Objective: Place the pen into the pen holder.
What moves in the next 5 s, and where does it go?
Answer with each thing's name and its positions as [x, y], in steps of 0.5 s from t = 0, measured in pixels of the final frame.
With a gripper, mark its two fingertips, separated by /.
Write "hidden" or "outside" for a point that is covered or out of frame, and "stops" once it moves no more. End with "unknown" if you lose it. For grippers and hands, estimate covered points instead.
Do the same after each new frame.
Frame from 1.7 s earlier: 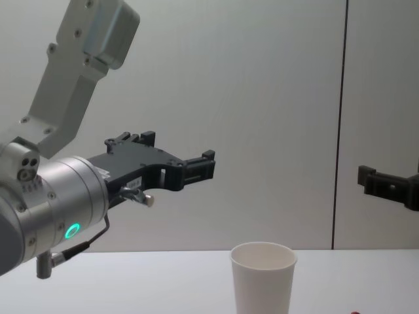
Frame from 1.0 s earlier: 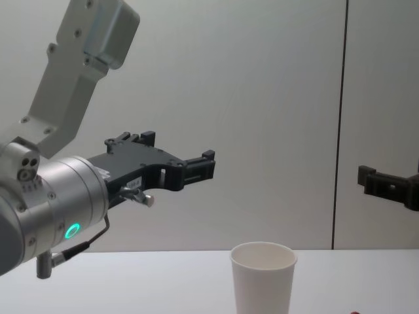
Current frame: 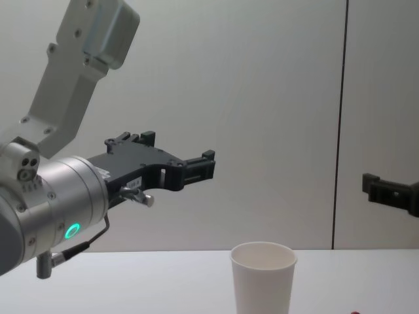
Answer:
black marker with red ends: [384, 313] [384, 313] [384, 313] [384, 313] [384, 313] [384, 313] [384, 313] [384, 313] [382, 313] [383, 313] [375, 276]
right gripper: [366, 181]/[418, 174] [377, 216]/[418, 211] [387, 251]/[418, 248] [393, 274]/[418, 272] [397, 294]/[418, 293] [401, 313]/[418, 313] [386, 313]/[418, 313] [375, 313]/[418, 313] [380, 313]/[396, 313] [379, 313]/[393, 313] [369, 273]/[383, 271]

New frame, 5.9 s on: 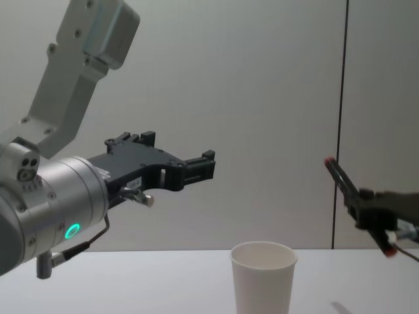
black marker with red ends: [360, 207] [324, 161] [292, 159] [269, 167] [261, 188] [257, 213] [254, 268] [253, 273] stops
right gripper: [350, 199]/[365, 194] [316, 155]/[331, 149] [284, 152]/[298, 146] [261, 159]/[275, 153] [253, 180]/[267, 173] [246, 190]/[264, 184] [235, 196]/[267, 185] [230, 194]/[278, 179] [255, 175]/[306, 164] [313, 156]/[369, 150] [341, 163]/[387, 157]

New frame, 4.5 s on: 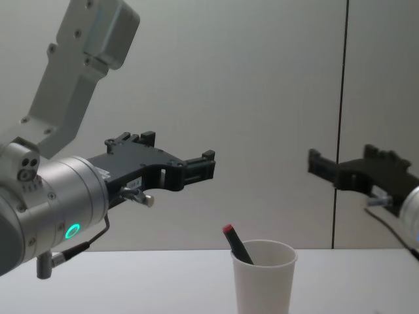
left gripper: [150, 135]/[209, 154] [150, 135]/[209, 154] [150, 135]/[209, 154] [148, 138]/[208, 156] [139, 157]/[199, 171] [121, 201]/[182, 207] [114, 255]/[175, 258] [110, 297]/[171, 299] [108, 313]/[166, 313] stops
right gripper: [313, 156]/[369, 150] [341, 163]/[387, 157] [370, 170]/[405, 164] [394, 176]/[418, 170] [398, 178]/[418, 172] stops

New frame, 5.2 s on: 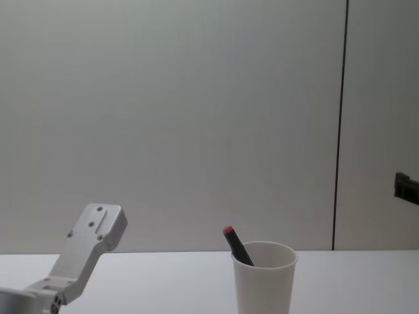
black and silver ballpoint pen: hidden hidden hidden hidden [130, 275] [125, 243] [129, 242] [133, 238] [135, 228] [140, 213] [152, 195]
left gripper: [110, 313]/[164, 313] [121, 313]/[157, 313] [131, 313]/[150, 313] [134, 305]/[142, 306] [124, 284]/[134, 285] [115, 247]/[127, 250] [118, 246]/[131, 249] [121, 242]/[134, 246] [122, 232]/[134, 236] [126, 216]/[138, 221] [137, 199]/[149, 205]

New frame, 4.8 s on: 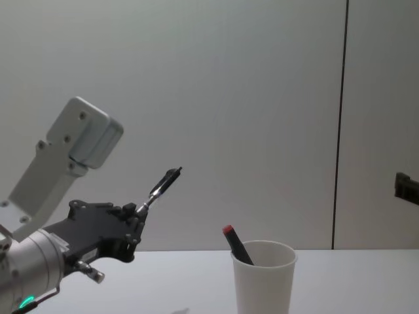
black and silver ballpoint pen: [146, 205] [161, 181] [185, 158] [197, 147] [203, 140] stops
left gripper: [132, 207]/[144, 213] [145, 187]/[157, 193] [167, 166]/[178, 173] [178, 156]/[190, 162] [184, 149]/[195, 157] stops
right gripper: [399, 179]/[418, 173] [399, 179]/[418, 173] [399, 179]/[418, 173] [399, 179]/[418, 173] [393, 176]/[418, 170] [366, 161]/[414, 158] [325, 141]/[380, 144] [287, 116]/[333, 130] [254, 89]/[289, 116] [227, 86]/[259, 118] [205, 99]/[238, 130]

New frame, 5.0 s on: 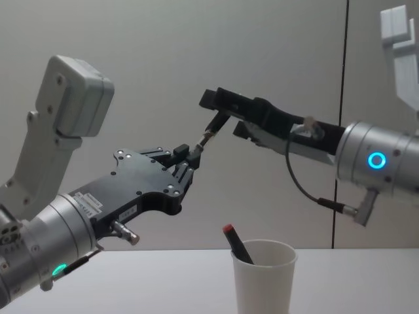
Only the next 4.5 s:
black and silver ballpoint pen: [204, 139] [204, 139] [204, 137] [206, 133] [207, 130] [214, 129] [232, 134] [255, 142] [278, 150] [278, 238]
left gripper: [185, 148]/[196, 156] [185, 148]/[196, 156] [185, 148]/[196, 156] [183, 145]/[202, 158] [174, 140]/[213, 165] [169, 137]/[218, 168] stops
right gripper: [205, 99]/[238, 130] [199, 103]/[224, 127] [208, 103]/[218, 114] [212, 99]/[221, 110] [214, 95]/[223, 106] [221, 92]/[230, 102] [235, 97]/[246, 103] [254, 107]/[265, 109] [272, 116]/[284, 115] [263, 131]/[283, 128]

